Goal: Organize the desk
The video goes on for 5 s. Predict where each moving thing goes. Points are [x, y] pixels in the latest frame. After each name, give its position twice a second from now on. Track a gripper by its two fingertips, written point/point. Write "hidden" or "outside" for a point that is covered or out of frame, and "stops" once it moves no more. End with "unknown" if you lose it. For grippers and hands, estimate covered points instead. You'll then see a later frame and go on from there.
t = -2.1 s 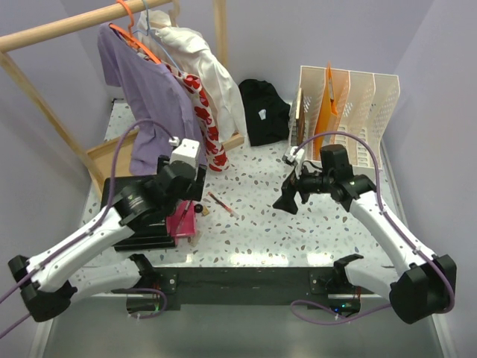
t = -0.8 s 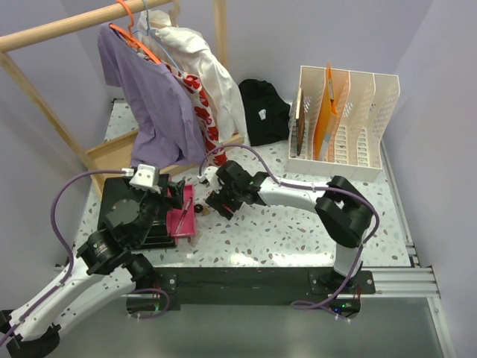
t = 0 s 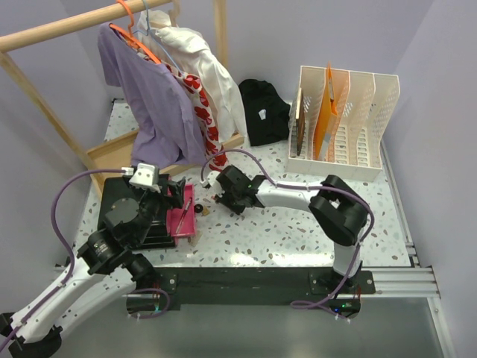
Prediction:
red pen: [224, 204] [244, 191] [258, 183] [262, 181] [253, 181] hidden hidden hidden hidden [183, 208] [183, 208]
robot's left gripper: [156, 173]/[184, 179] [188, 178]/[210, 186] [237, 187]/[248, 189] [254, 177]/[262, 179] [254, 175]/[255, 176] [203, 171]/[205, 171] [185, 186]/[187, 186] [184, 191]/[185, 192] [174, 187]/[191, 195] [188, 171]/[195, 173] [193, 166]/[197, 167]
robot's right gripper: [232, 208]/[233, 207] [253, 196]/[254, 195] [267, 184]/[268, 183] [267, 189]/[267, 188] [267, 198]/[272, 177] [271, 194]/[279, 171] stops

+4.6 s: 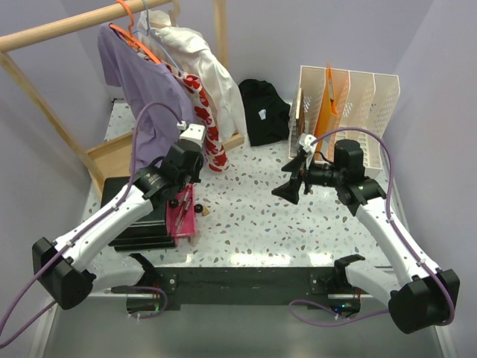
pink drawer with black knob: [181, 212] [181, 212] [178, 213] [178, 213] [174, 213] [170, 213] stops
robot's left gripper: [191, 167]/[196, 168] [193, 169]/[196, 169] [189, 183]/[193, 184] [191, 176]/[201, 178] [206, 195]/[211, 197] [180, 194]/[201, 196] [178, 188]/[199, 193] [199, 195]/[199, 195] [190, 208]/[193, 208] [179, 209]/[196, 210] [191, 206]/[207, 211]

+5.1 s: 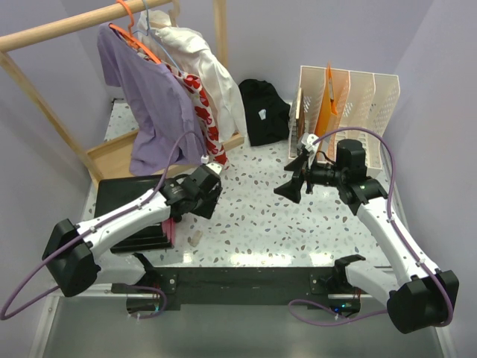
robot's left gripper: [194, 204]/[209, 211] [192, 198]/[200, 213] [181, 204]/[185, 222] [178, 208]/[181, 222] [184, 211]/[186, 218] [197, 210]/[198, 217] [205, 195]/[210, 210] [203, 178]/[214, 193] [178, 165]/[205, 182] [171, 171]/[198, 186] [169, 171]/[197, 186]
robot's right gripper: [274, 190]/[284, 168] [274, 190]/[284, 169] [274, 190]/[284, 169] [274, 191]/[284, 169] [275, 190]/[284, 168] [275, 190]/[284, 168] [275, 190]/[284, 168] [274, 196]/[281, 175] [249, 222]/[252, 199] [216, 227]/[227, 205] [208, 216]/[222, 201]

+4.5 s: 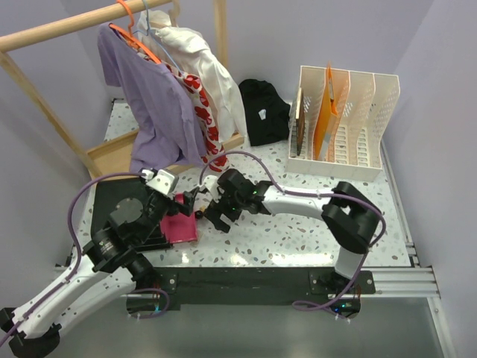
small yellow eraser: [205, 211] hidden hidden hidden hidden hidden hidden [180, 231] [180, 231] [180, 231] hidden
robot's left gripper: [171, 171]/[198, 186] [169, 171]/[197, 186] [174, 172]/[200, 187] [173, 172]/[200, 187] [169, 171]/[197, 185] [155, 169]/[185, 181] [148, 170]/[179, 179] [159, 168]/[188, 179] [205, 195]/[220, 207] [205, 223]/[221, 231] [195, 260]/[218, 266]
robot's right gripper: [216, 227]/[228, 205] [208, 216]/[222, 201] [203, 213]/[216, 199] [202, 209]/[209, 202] [214, 208]/[217, 204] [198, 225]/[198, 220] [178, 231]/[187, 213] [200, 233]/[202, 208] [255, 228]/[256, 202] [268, 227]/[268, 202] [268, 227]/[268, 201]

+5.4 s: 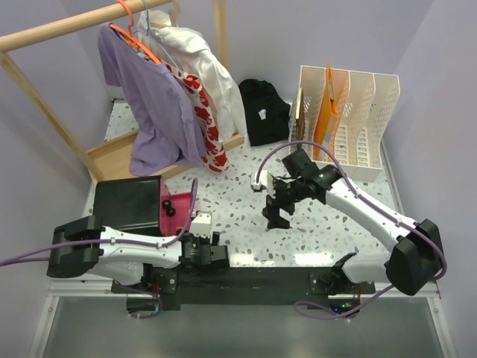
small yellow eraser: hidden hidden hidden hidden hidden hidden hidden hidden [202, 228] [200, 229] [183, 233]
black drawer cabinet: [131, 214] [131, 213] [131, 213] [132, 213] [138, 214] [142, 216] stops
pink drawer with black knob: [165, 212] [165, 211] [165, 210] [166, 209] [172, 209] [176, 210] [176, 210] hidden hidden hidden hidden
second pink drawer with black knob: [179, 218] [179, 217] [179, 216] [181, 215] [190, 214] [196, 214] [197, 214] [197, 214] [198, 214] [196, 214] [185, 216]
robot's left gripper: [187, 249]/[210, 251] [187, 244]/[205, 243] [190, 242]/[197, 242] [195, 243]/[199, 243] [209, 248]/[213, 250] [214, 248]/[218, 249] [216, 228]/[220, 229] [192, 215]/[200, 217] [198, 206]/[211, 210] [226, 216]/[226, 216] [193, 218]/[213, 221]

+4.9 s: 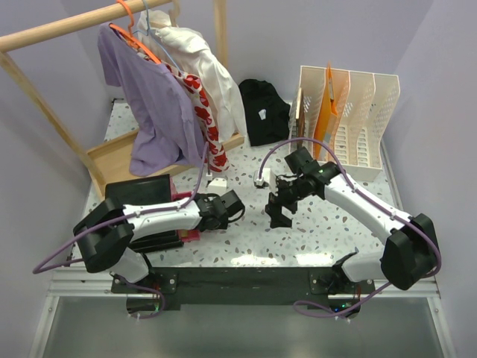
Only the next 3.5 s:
second pink drawer with black knob: [186, 216] [177, 214] stops
robot's left gripper: [201, 218]/[217, 220] [180, 212]/[204, 216] [205, 207]/[210, 208] [193, 208]/[201, 209] [184, 212]/[198, 213] [205, 197]/[225, 204] [175, 170]/[204, 175] [162, 160]/[192, 166]
robot's right gripper: [271, 226]/[272, 203] [271, 226]/[272, 203] [271, 226]/[272, 203] [271, 226]/[272, 203] [271, 226]/[272, 203] [274, 222]/[277, 198] [303, 178]/[326, 155] [348, 137]/[386, 133]

